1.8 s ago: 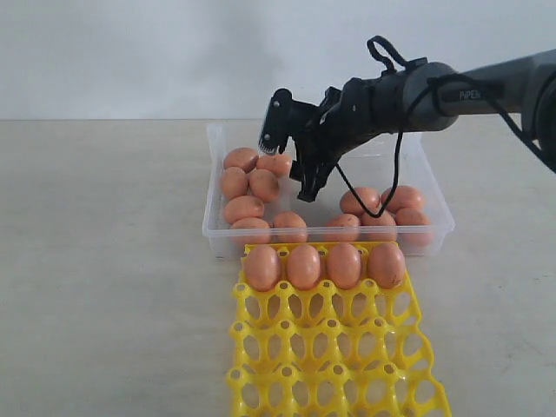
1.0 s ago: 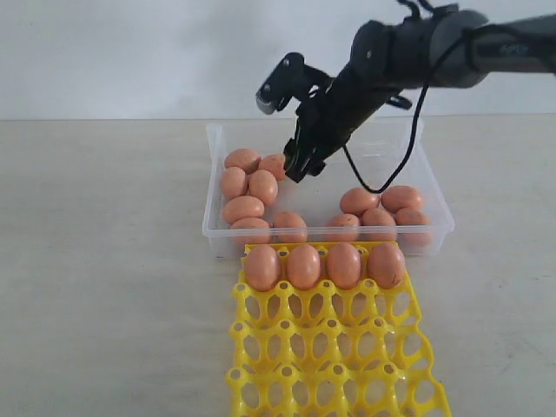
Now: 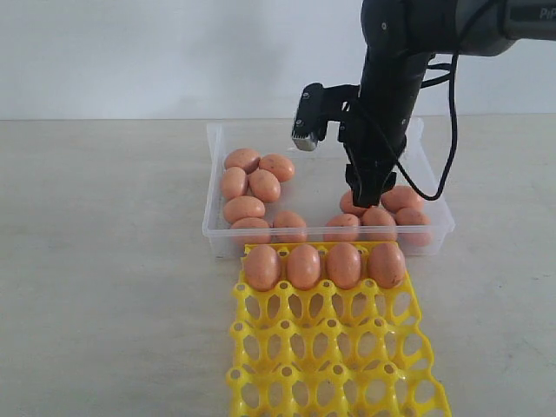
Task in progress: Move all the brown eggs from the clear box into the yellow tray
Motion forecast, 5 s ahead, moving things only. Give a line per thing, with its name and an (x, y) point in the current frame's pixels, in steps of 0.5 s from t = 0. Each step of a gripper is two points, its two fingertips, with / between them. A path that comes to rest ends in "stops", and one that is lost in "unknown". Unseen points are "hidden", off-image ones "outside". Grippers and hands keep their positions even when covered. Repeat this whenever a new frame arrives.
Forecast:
brown egg: (360, 201) (359, 204) (344, 197) (347, 200) (346, 200) (346, 201) hidden hidden (236, 246) (249, 279) (257, 299)
robot's right gripper: (360, 201)/(363, 171) (357, 214)/(354, 181) (359, 208)/(359, 187) (351, 215)/(353, 183) (345, 212)/(347, 180) (336, 221)/(342, 199) (286, 74)/(315, 65) (140, 82)/(185, 73) (183, 256)/(222, 239) (229, 290)/(266, 273) (236, 305)/(271, 288)

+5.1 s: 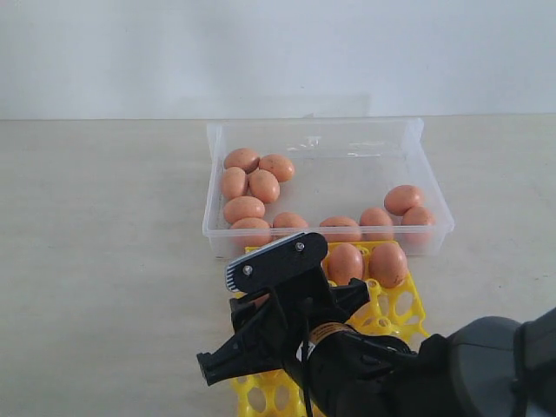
robot's right gripper: (236, 306)/(271, 288) (230, 310)/(276, 285) (239, 250)/(248, 245) (272, 117)/(273, 117) (258, 133)/(277, 129) (257, 188)/(288, 182) (257, 188)/(288, 182) (260, 199)/(282, 178) (252, 193)/(273, 172) (250, 178)/(272, 165) (242, 179)/(263, 167)

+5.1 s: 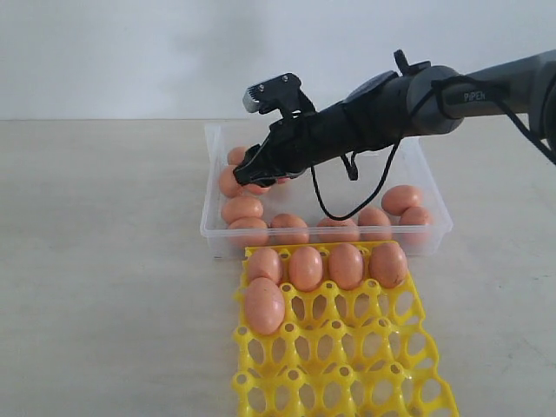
brown egg: (258, 179) (283, 195) (288, 186) (303, 188) (325, 198) (347, 207) (352, 209) stops
brown egg: (280, 171) (286, 167) hidden hidden hidden (301, 182) (306, 191) (313, 202) (314, 209) (310, 205) (305, 190)
robot's right gripper: (239, 175)/(260, 163) (266, 195)/(287, 181) (266, 195)/(287, 182) (296, 113)/(299, 111) (312, 123)/(313, 122) (240, 128)/(271, 117) (279, 161)/(306, 148) (282, 179)/(309, 166) (290, 196)/(319, 185) (288, 215)/(313, 206) (268, 135)/(294, 128)

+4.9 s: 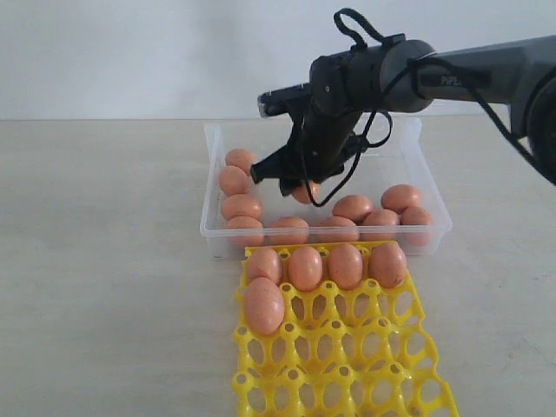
brown egg: (305, 190) hidden (275, 140) (300, 273) (304, 294) (305, 299) (306, 303) (308, 308) stops
robot's right gripper: (284, 187)/(309, 179) (293, 139)/(325, 128) (243, 211)/(283, 195) (278, 275)/(316, 267) (280, 292)/(317, 284) (279, 293)/(317, 284) (270, 267)/(327, 245) (372, 88)/(381, 87) (346, 77)/(355, 72) outside (470, 6)/(471, 6)

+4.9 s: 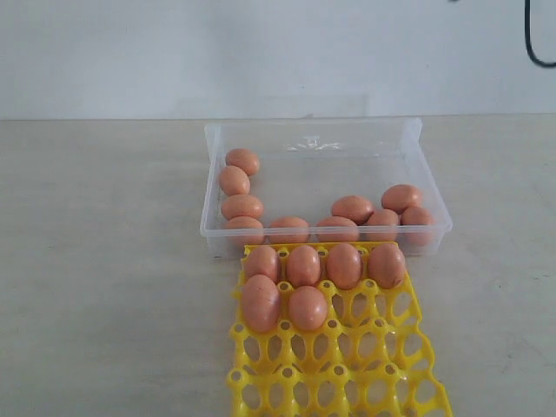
brown egg: (242, 162) (242, 162) hidden hidden hidden hidden hidden (235, 194) stops
brown egg: (234, 181) (234, 181) (233, 180) (233, 179) (232, 180) (230, 180) (228, 189) (245, 208) (249, 212) stops
brown egg: (242, 208) (242, 208) hidden hidden hidden hidden hidden (414, 68) (396, 135) (373, 219) (350, 302)
robot's right gripper: outside (289, 137)/(291, 135) (234, 192)/(249, 164) (231, 214)/(247, 188) (233, 217)/(249, 190) (233, 211)/(247, 189) (219, 158)/(242, 142) (376, 75)/(413, 77) (362, 224)/(399, 216) (340, 297)/(373, 286) (330, 303)/(363, 291)

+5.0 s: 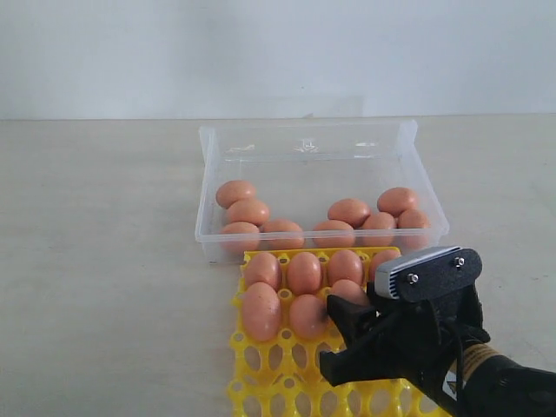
brown egg: (348, 212) (348, 212) (348, 211) (348, 210) (348, 209) (348, 209) (348, 209) (348, 203) (341, 188) (348, 159) (398, 201)
robot's right gripper: (330, 303)/(363, 291) (322, 296)/(365, 277) (361, 337)/(362, 336) (366, 337)/(366, 337) (390, 150)/(390, 150) (367, 125)/(367, 125) (354, 174)/(358, 154) (349, 214)/(351, 184) (329, 218)/(337, 195) (315, 132)/(344, 121) (397, 312)/(436, 299)

